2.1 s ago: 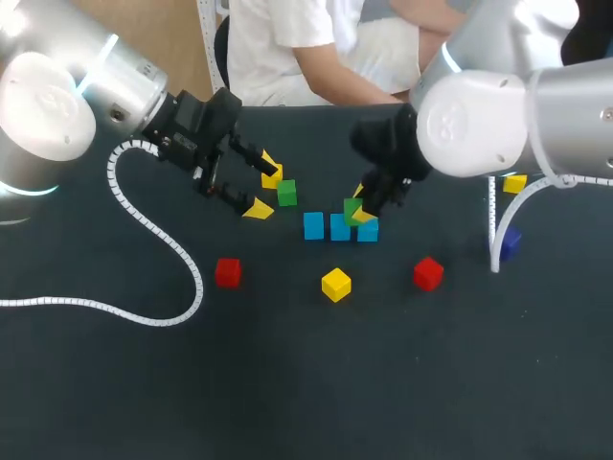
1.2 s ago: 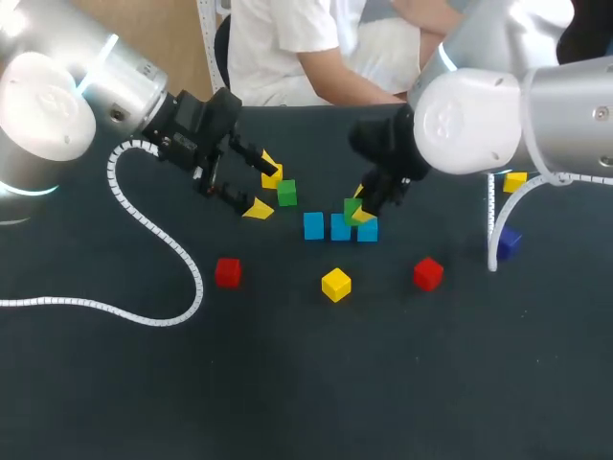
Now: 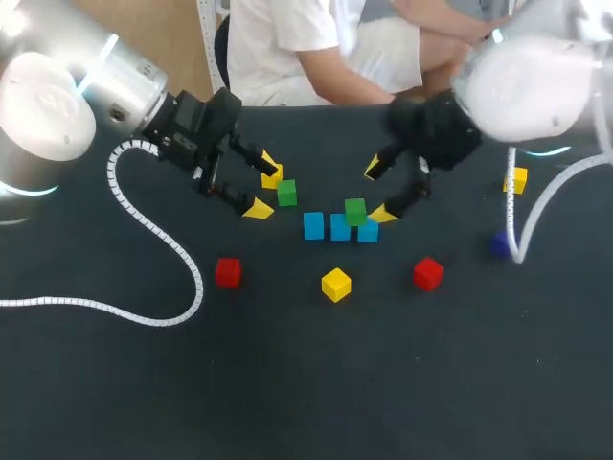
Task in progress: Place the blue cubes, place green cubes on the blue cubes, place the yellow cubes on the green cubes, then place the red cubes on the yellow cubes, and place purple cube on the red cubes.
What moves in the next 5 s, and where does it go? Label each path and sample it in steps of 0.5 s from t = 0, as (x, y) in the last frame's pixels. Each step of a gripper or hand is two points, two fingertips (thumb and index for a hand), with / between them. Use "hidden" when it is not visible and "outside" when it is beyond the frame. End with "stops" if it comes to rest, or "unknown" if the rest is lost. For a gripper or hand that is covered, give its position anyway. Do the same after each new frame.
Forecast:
hand on the left: outside outside (500, 1)/(521, 1) (502, 4)/(525, 2) (507, 2)/(546, 11) (505, 14)/(541, 23) stops
hand on the right: (510, 18)/(512, 34) (511, 6)/(518, 34) (525, 1)/(534, 4) (533, 1)/(544, 7) (527, 2)/(550, 19) (526, 2)/(536, 27) stops
robot's left gripper: (274, 174)/(268, 212) (274, 174)/(268, 212) (274, 174)/(268, 212) (274, 174)/(268, 212) (272, 191)/(267, 227) (267, 198)/(267, 230) (266, 197)/(269, 224) (261, 188)/(265, 214) (272, 184)/(275, 210) (278, 184)/(280, 212) (283, 187)/(285, 216)
robot's right gripper: (375, 218)/(370, 178) (397, 211)/(391, 170) (408, 211)/(403, 170) stops

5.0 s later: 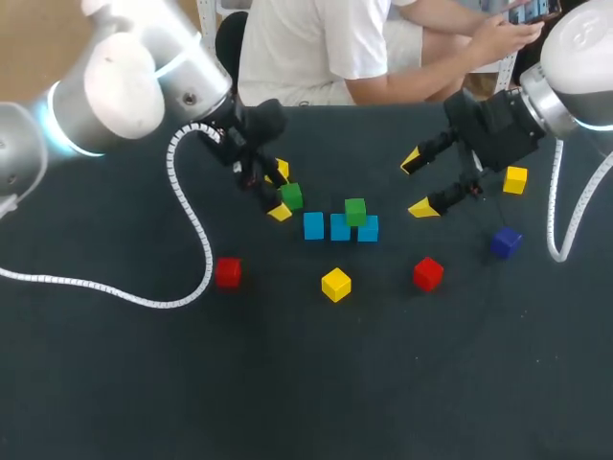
green cube: (291, 196) (291, 196) (291, 196) (292, 197) (293, 198) (293, 199) (292, 198) (290, 193) (302, 199) (314, 209) (320, 212)
robot's left gripper: (283, 187)/(285, 216) (286, 184)/(291, 213) (284, 184)/(291, 213) (283, 189)/(288, 209) (283, 188)/(289, 212) (284, 193)/(290, 211) (285, 195)/(288, 206) (278, 188)/(281, 199) (292, 195)/(293, 208) (307, 206)/(309, 220) (311, 206)/(313, 219)

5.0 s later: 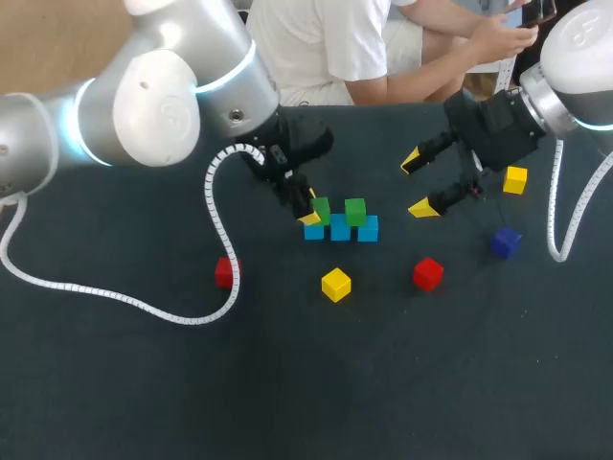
hand on the left: (507, 16)/(538, 29) (506, 17)/(538, 29) (500, 13)/(545, 31) (508, 15)/(539, 32) (518, 16)/(533, 34) (514, 12)/(533, 34) (516, 16)/(533, 36) stops
robot's left gripper: (311, 206)/(313, 219) (315, 208)/(316, 221) (316, 205)/(317, 218) (315, 207)/(316, 219) (318, 207)/(318, 220) (320, 206)/(320, 220) (319, 190)/(320, 226) (298, 174)/(296, 214) (268, 176)/(266, 219) (265, 178)/(257, 223) (266, 180)/(258, 225)

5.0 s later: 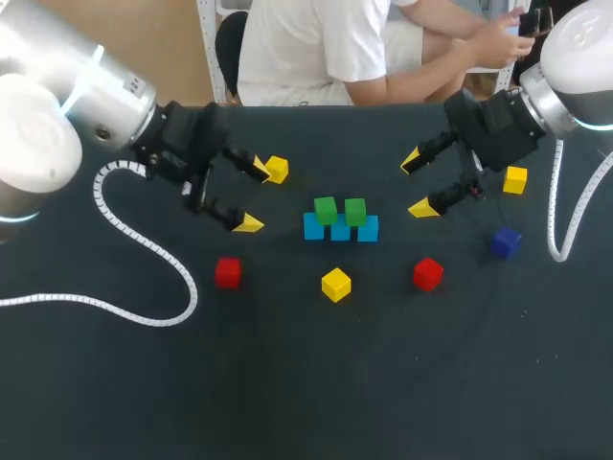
hand on the left: (519, 20)/(534, 40) (520, 21)/(534, 40) (521, 18)/(548, 34) (518, 13)/(552, 18) (510, 19)/(549, 31) (510, 18)/(544, 29) (507, 20)/(539, 29) (505, 23)/(533, 30) (504, 22)/(531, 30) stops
robot's right gripper: (413, 211)/(406, 171) (413, 211)/(406, 171) (413, 211)/(406, 171) (413, 211)/(406, 171) (413, 211)/(406, 171) (413, 211)/(406, 171) (416, 212)/(408, 171) (429, 229)/(413, 185) (443, 280)/(407, 234) (450, 307)/(407, 261) (428, 326)/(381, 278)

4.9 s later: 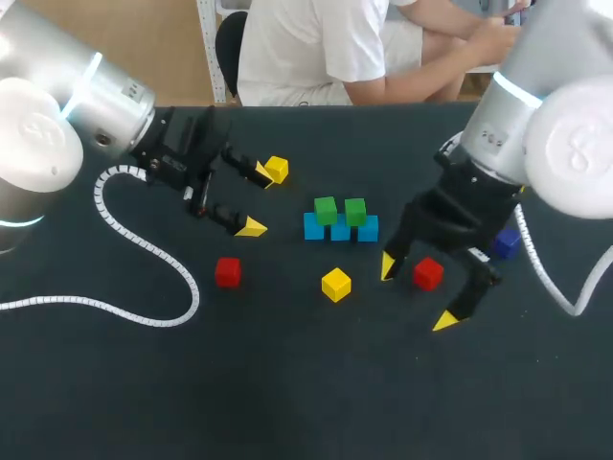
hand on the left: (503, 20)/(527, 31) outside outside outside outside outside (508, 17)/(542, 28) stops
robot's left gripper: (269, 185)/(262, 229) (269, 185)/(262, 229) (269, 185)/(262, 229) (259, 186)/(254, 228) (259, 176)/(253, 217) stops
robot's right gripper: (436, 325)/(389, 278) (413, 328)/(368, 280) (388, 314)/(347, 267) (393, 310)/(352, 263) (391, 309)/(350, 263) (374, 308)/(335, 263) (365, 305)/(327, 264) (362, 305)/(325, 266) (363, 303)/(328, 264) (359, 304)/(325, 264) (351, 300)/(327, 272)

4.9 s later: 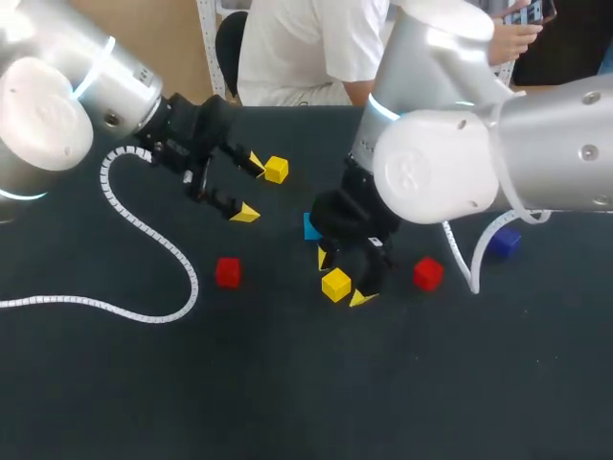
yellow cube: (336, 285) (338, 285) (347, 278) (373, 248) (382, 234) (381, 231) (381, 231) (376, 217) (357, 206) (346, 199) (347, 199)
hand on the left: (503, 19)/(542, 28) (504, 19)/(542, 28) (505, 19)/(542, 28) outside (502, 20)/(529, 28) (503, 20)/(529, 28) (506, 21)/(530, 28) outside outside outside outside
robot's right gripper: (355, 303)/(325, 269) (347, 295)/(332, 278) (351, 282)/(342, 268) (381, 250)/(375, 235) (384, 235)/(378, 218) (388, 236)/(382, 219) (388, 236)/(382, 219) (381, 221)/(375, 204) (361, 205)/(356, 190) (351, 203)/(345, 187) (351, 203)/(346, 188)

